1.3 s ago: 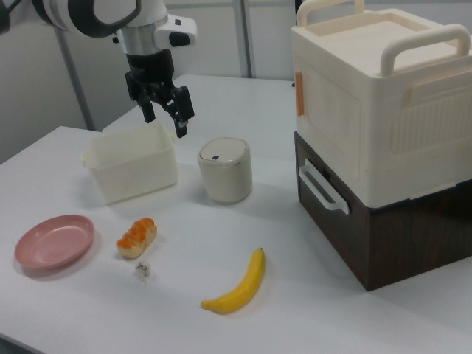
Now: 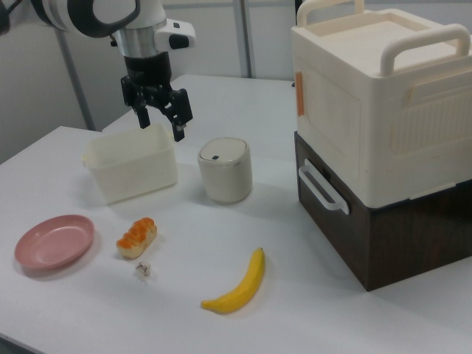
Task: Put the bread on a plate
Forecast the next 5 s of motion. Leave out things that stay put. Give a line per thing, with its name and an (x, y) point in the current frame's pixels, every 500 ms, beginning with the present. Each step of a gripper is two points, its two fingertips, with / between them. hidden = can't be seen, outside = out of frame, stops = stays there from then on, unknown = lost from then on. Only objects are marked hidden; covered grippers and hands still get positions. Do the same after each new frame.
black robot gripper: (145, 127)/(179, 139) (145, 128)/(180, 140) (145, 130)/(179, 142) (141, 134)/(176, 146) (131, 143)/(168, 152) (121, 154)/(159, 160) (114, 174)/(150, 178) (113, 194)/(148, 197) (115, 216)/(148, 215) (121, 227)/(147, 227) (128, 236)/(145, 238)

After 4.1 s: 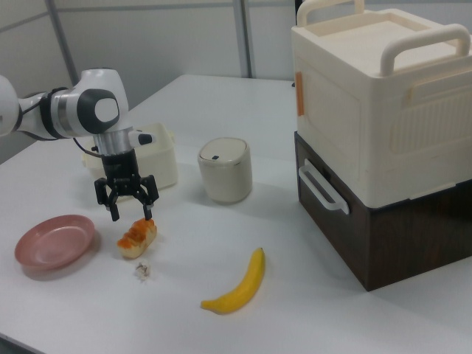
orange-topped bread: (137, 237) (140, 238) (143, 238) (131, 236) (94, 229) (58, 222) (54, 248) stops
black robot gripper: (116, 219)/(148, 218) (123, 228)/(146, 229) (129, 237)/(144, 240) (119, 240)/(128, 244) (81, 233)/(91, 237) (44, 227)/(54, 230) (36, 235)/(61, 229) (80, 193)/(109, 194) (128, 148)/(159, 157) (152, 128)/(182, 141) (151, 124)/(182, 137)

